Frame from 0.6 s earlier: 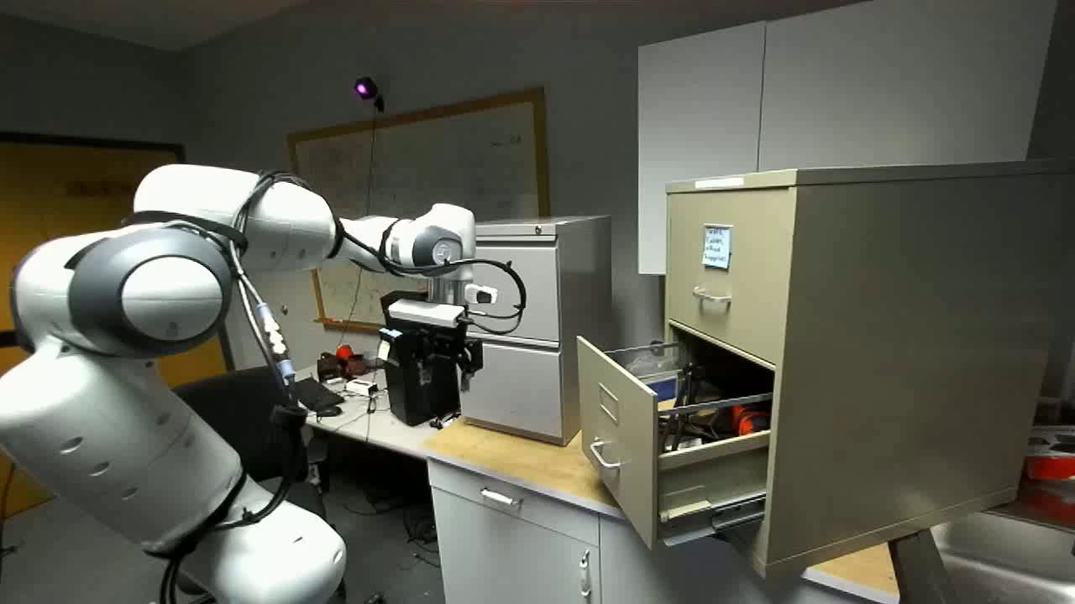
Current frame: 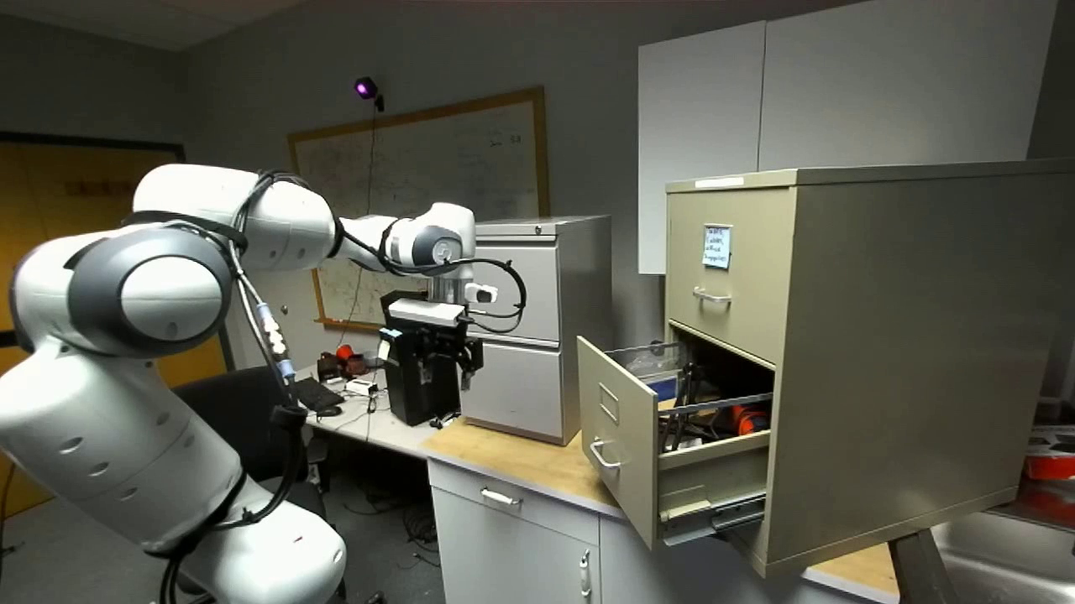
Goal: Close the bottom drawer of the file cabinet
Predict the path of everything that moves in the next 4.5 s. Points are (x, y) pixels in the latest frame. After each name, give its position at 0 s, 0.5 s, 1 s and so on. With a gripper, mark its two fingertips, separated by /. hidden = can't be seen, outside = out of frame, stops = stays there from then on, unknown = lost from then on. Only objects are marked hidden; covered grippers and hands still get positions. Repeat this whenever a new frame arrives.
beige metal drawer: (669, 436) (669, 436) (669, 436) (670, 436) (677, 434) (686, 431) (687, 431) (688, 431) (692, 430) (704, 424)
gripper: (465, 388)/(429, 380) (480, 395)/(444, 389) (519, 414)/(497, 418) (563, 428)/(560, 430) (601, 409)/(601, 409) (607, 383)/(607, 383) (607, 366)/(607, 366) (630, 404)/(630, 404) (648, 421)/(648, 421) (675, 402)/(675, 403)

